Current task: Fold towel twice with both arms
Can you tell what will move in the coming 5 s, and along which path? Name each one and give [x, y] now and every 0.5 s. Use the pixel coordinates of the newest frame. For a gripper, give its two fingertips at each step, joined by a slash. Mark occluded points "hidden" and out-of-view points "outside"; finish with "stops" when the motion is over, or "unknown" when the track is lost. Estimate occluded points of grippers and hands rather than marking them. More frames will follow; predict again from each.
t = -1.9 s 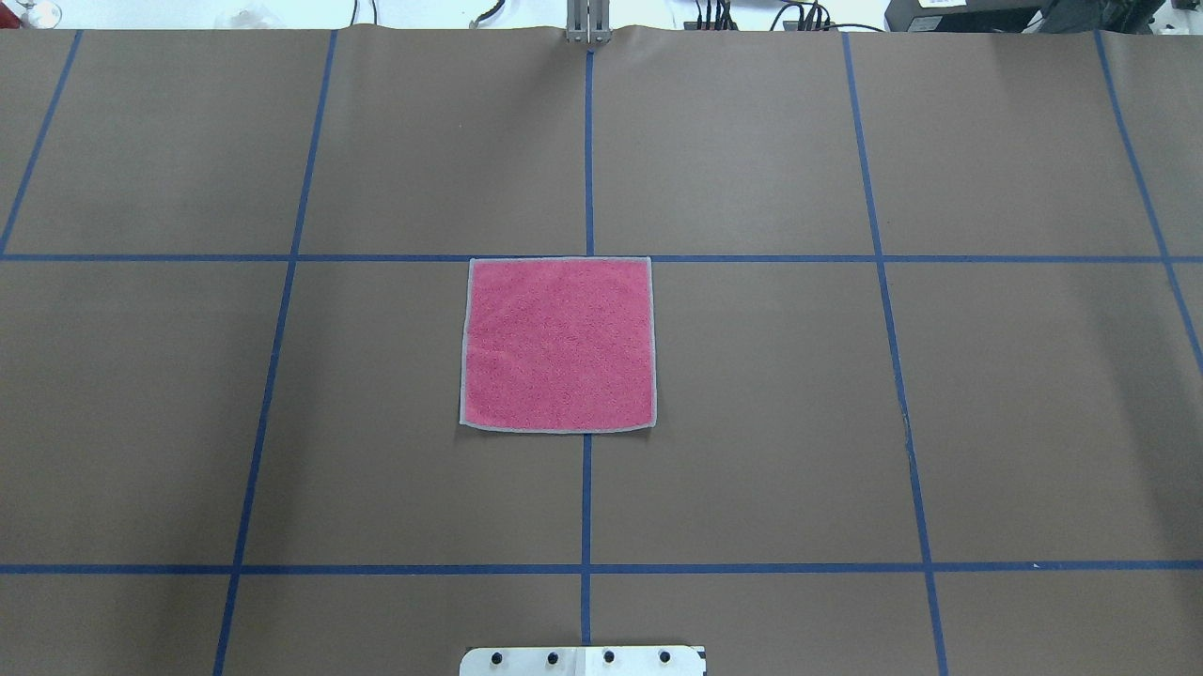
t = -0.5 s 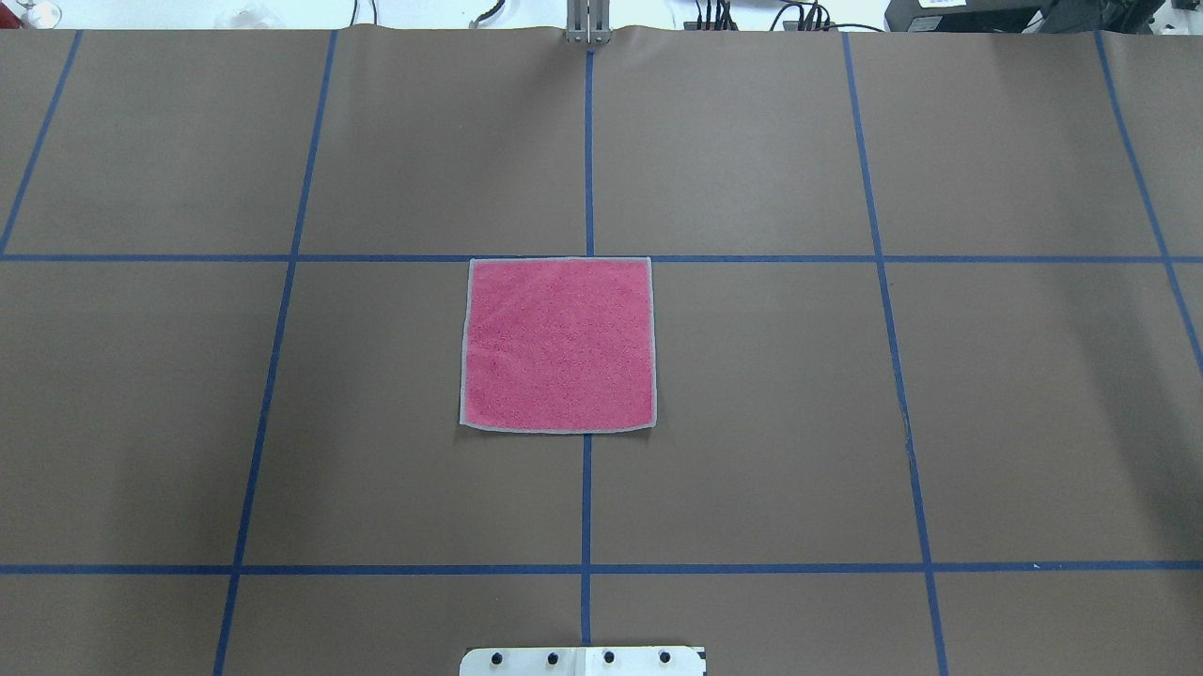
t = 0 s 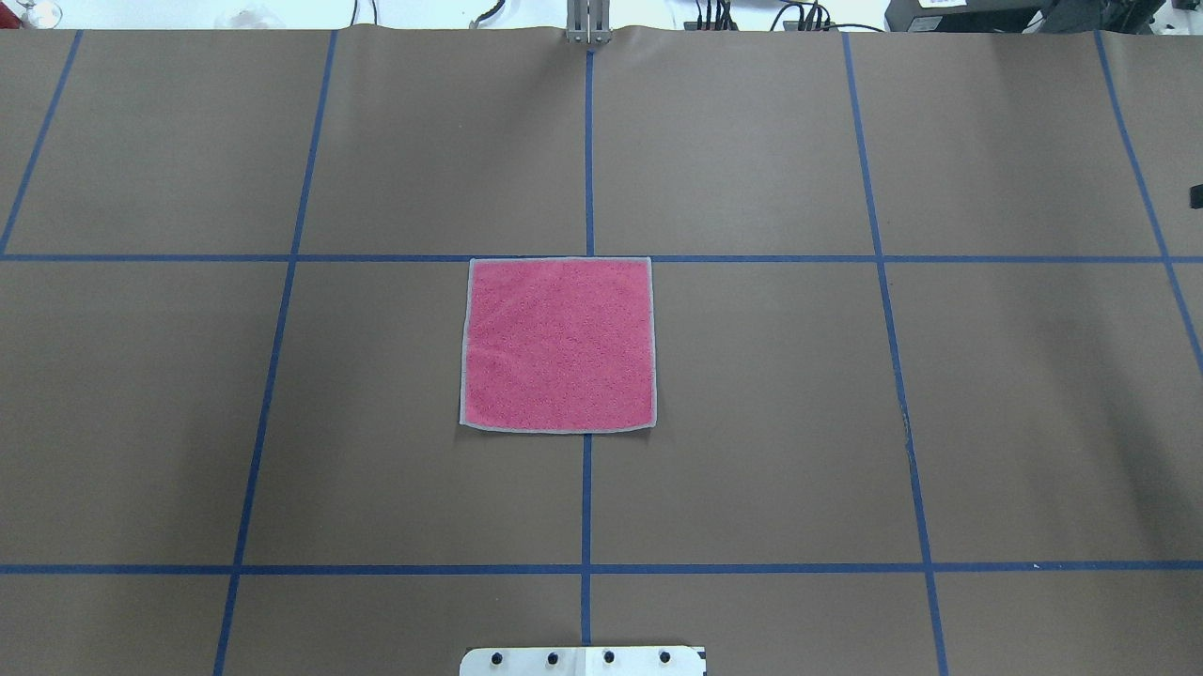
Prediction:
robot's left gripper: outside outside/[2, 249] [123, 295]/[185, 283] [283, 328]/[341, 295] [409, 375]/[453, 325] [448, 420]/[485, 374] [457, 431]/[480, 405] [455, 434]/[476, 410] [458, 433]/[475, 414] [466, 428]/[478, 416] [472, 421]/[472, 421]
robot's right gripper: [1196, 200]/outside [1044, 217]/[1102, 243] [931, 255]/[987, 295] [849, 299]/[894, 353] [770, 331]/[804, 393] [730, 368]/[763, 426] [705, 377]/[741, 435] [700, 388]/[736, 445] [699, 392]/[736, 449] [698, 393]/[735, 450] [697, 402]/[731, 453]

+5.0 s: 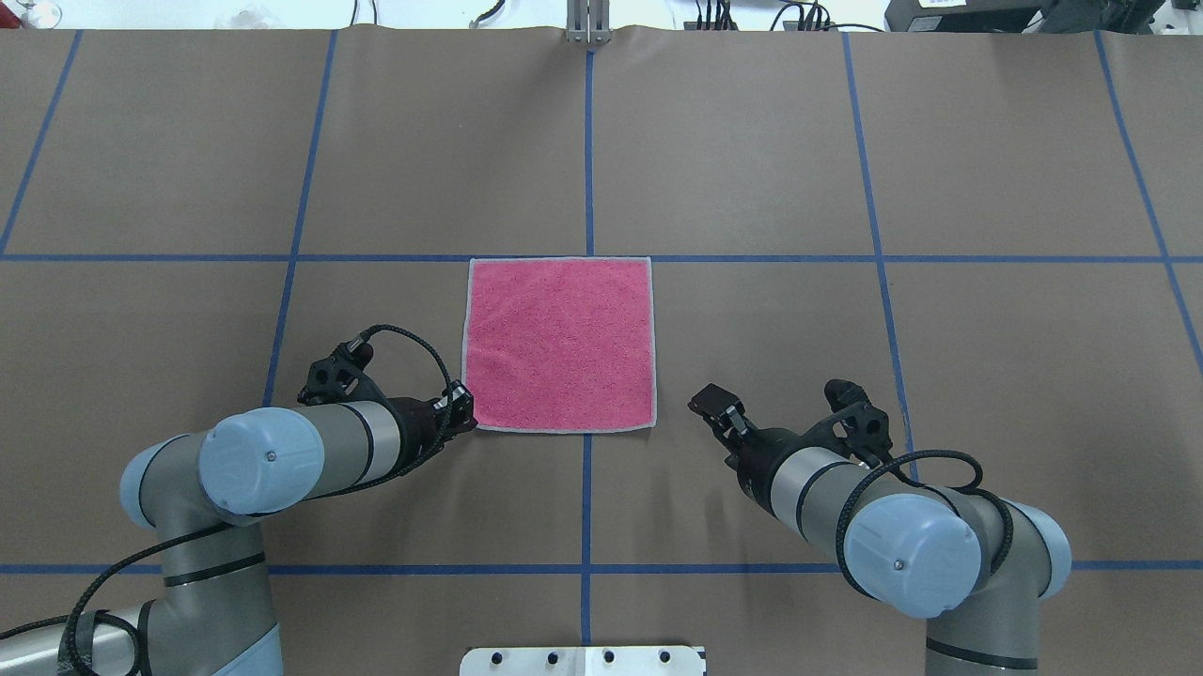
pink and grey towel: [558, 346] [558, 346] [558, 346] [558, 346] [558, 346] [558, 346] [558, 346] [559, 345] [562, 345] [579, 360] [589, 384]
robot's left gripper: [472, 421]/[472, 421] [472, 420]/[472, 420] [473, 419]/[473, 419] [473, 419]/[473, 419] [473, 420]/[473, 420] [472, 420]/[472, 420] [472, 420]/[472, 420] [473, 420]/[473, 420] [476, 419]/[476, 419] [489, 417]/[489, 417] [497, 423]/[497, 423]
robot's right gripper: [696, 402]/[730, 454] [656, 401]/[689, 451] [649, 408]/[675, 447] [642, 410]/[665, 445] [645, 410]/[663, 435] [647, 404]/[665, 429] [644, 403]/[661, 428] [641, 405]/[653, 423] [653, 405]/[653, 406] [667, 421]/[668, 422] [664, 443]/[665, 443]

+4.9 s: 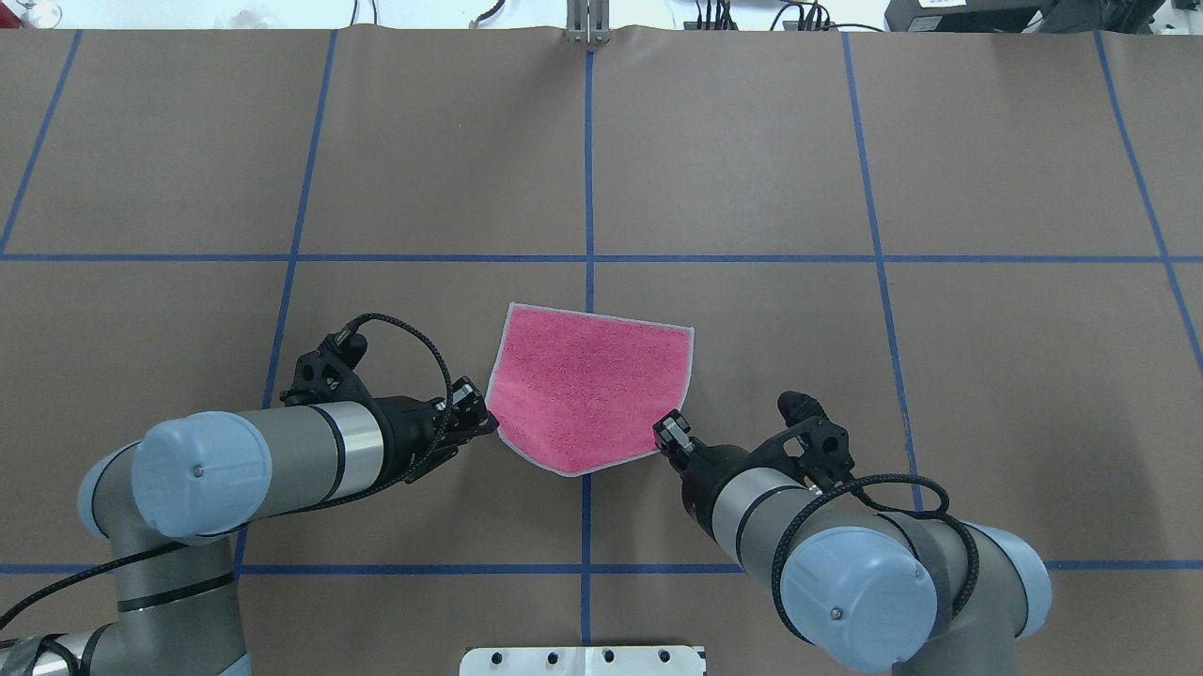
robot's left gripper: [494, 421]/[494, 421] [517, 420]/[517, 420] [520, 403]/[520, 403] [532, 378]/[532, 378] [522, 353]/[522, 353] [515, 342]/[515, 342] [521, 338]/[521, 338] [520, 336]/[520, 336] [513, 333]/[516, 330] [496, 332]/[535, 299] [483, 351]/[537, 314]
robot's right gripper: [665, 441]/[665, 442] [667, 426]/[667, 426] [666, 383]/[666, 383] [679, 371]/[679, 371] [686, 371]/[686, 371] [688, 370]/[689, 370] [689, 363]/[690, 364] [690, 354]/[691, 354] [681, 338]/[692, 349] [667, 308]/[709, 349] [679, 287]/[735, 328]

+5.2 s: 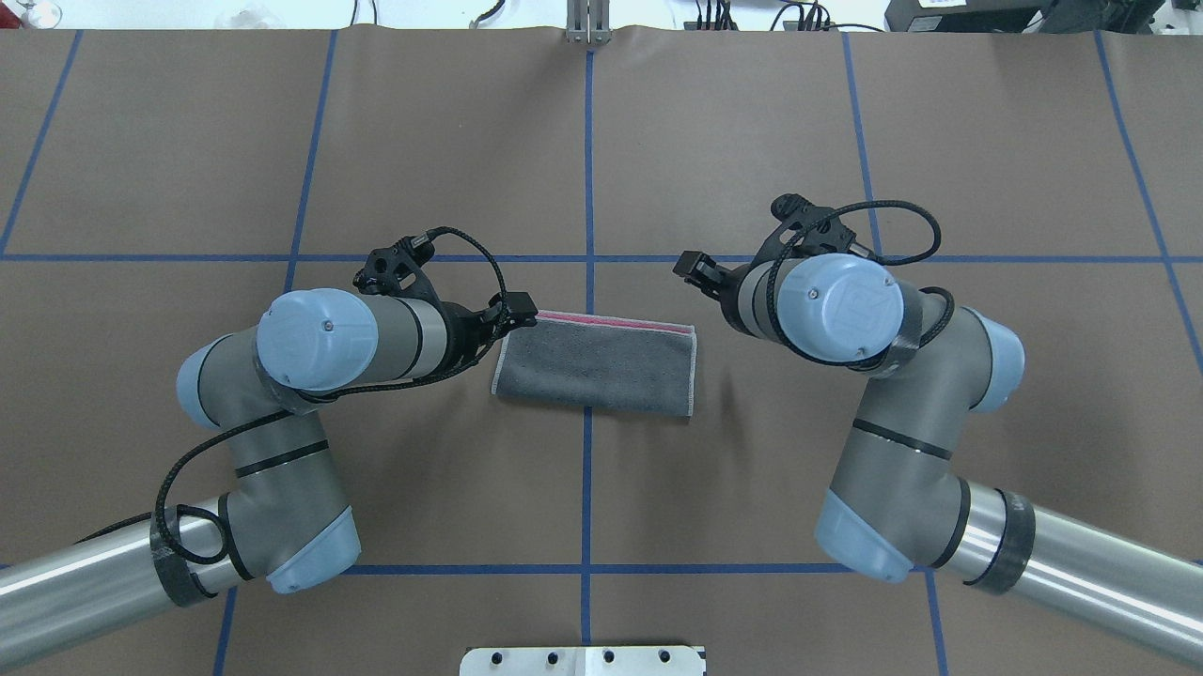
pink and grey towel: [594, 364] [594, 364] [594, 364] [594, 364] [594, 364] [594, 364] [596, 364] [598, 362] [599, 362] [552, 367] [488, 367]
robot's left gripper: [478, 356]/[532, 320] [477, 370]/[528, 337] [488, 374]/[524, 352] [489, 379]/[524, 357] [487, 389]/[522, 367] [491, 389]/[520, 372] [493, 387]/[516, 373] [494, 386]/[511, 376] [501, 381]/[503, 380] [460, 380]/[460, 380] [372, 359]/[372, 359]
robot's right gripper: [695, 277]/[754, 314] [749, 253]/[813, 279] [773, 247]/[840, 268] [778, 246]/[845, 266] [779, 246]/[846, 266] [779, 246]/[846, 266] [779, 246]/[846, 266] [779, 244]/[846, 264] [785, 237]/[853, 256] [801, 232]/[870, 249] [821, 233]/[890, 249]

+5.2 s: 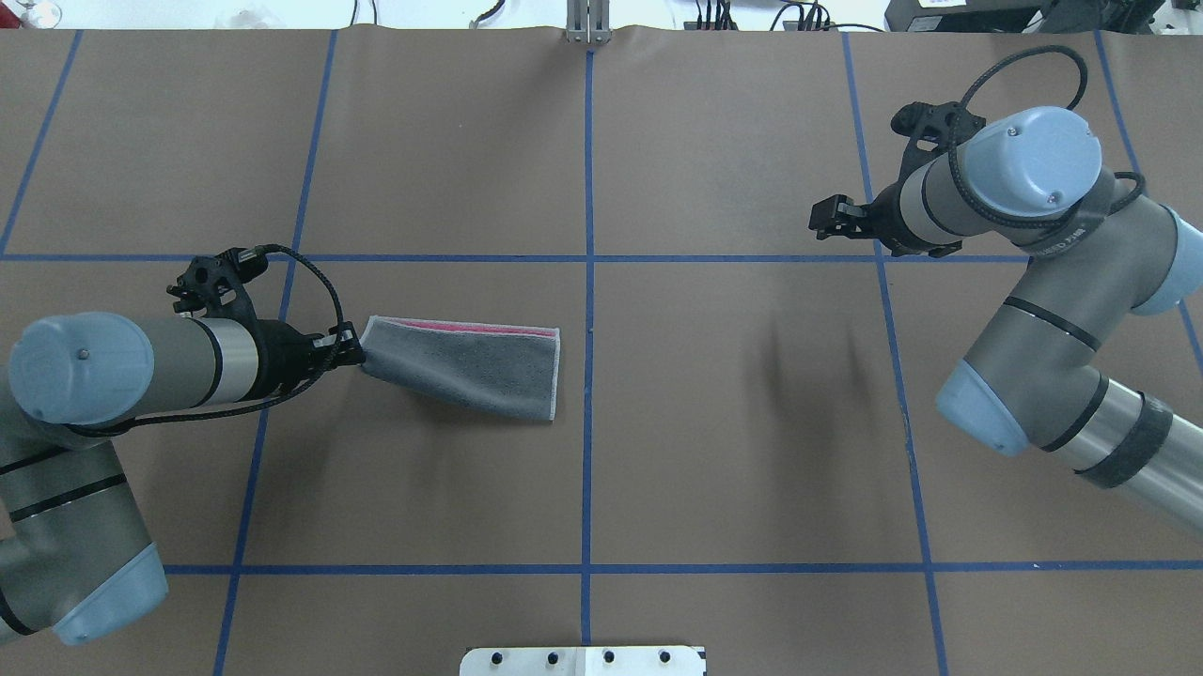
pink and grey towel: [464, 366] [476, 368] [498, 369] [520, 369] [532, 371] stops
robot's left gripper: [362, 354]/[363, 354] [426, 347]/[426, 347] [500, 359]/[501, 359] [547, 358]/[548, 358] [581, 348]/[581, 348] [578, 351]/[580, 351] [545, 361]/[606, 344] [483, 337]/[555, 332] [279, 296]/[357, 312] [41, 248]/[121, 277] outside
robot's right gripper: [823, 234]/[892, 249] [823, 234]/[892, 249] [824, 234]/[893, 249] [825, 234]/[894, 249] [825, 234]/[893, 249] [825, 234]/[894, 249] [830, 229]/[899, 244] [911, 207]/[983, 214] [1127, 222]/[1201, 214] outside outside

